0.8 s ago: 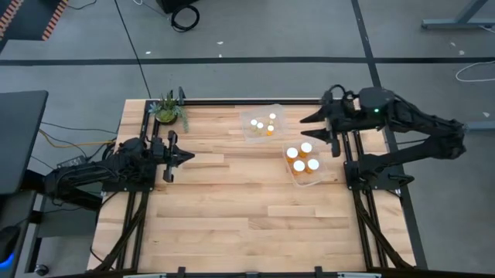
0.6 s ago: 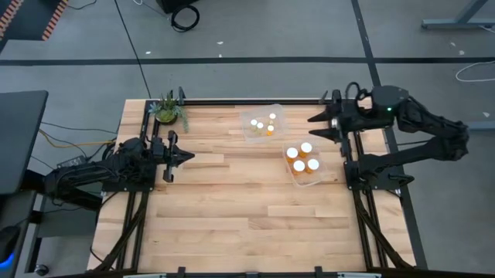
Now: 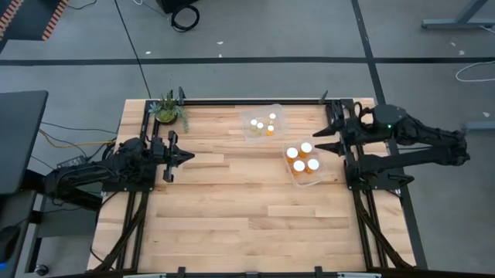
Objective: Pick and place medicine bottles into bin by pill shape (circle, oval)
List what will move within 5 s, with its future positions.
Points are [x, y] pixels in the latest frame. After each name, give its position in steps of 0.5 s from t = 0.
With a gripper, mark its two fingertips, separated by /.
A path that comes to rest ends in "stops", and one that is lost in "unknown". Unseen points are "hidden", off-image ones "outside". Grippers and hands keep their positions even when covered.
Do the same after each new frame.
robot's right gripper: [314, 147]/[312, 136] [316, 152]/[314, 143] [311, 158]/[308, 148] [310, 165]/[308, 156] [310, 170]/[307, 161] [310, 168]/[308, 160] [309, 166]/[308, 159] [309, 162]/[307, 156] [307, 159]/[306, 153] [304, 168]/[304, 162] [304, 168]/[304, 162]

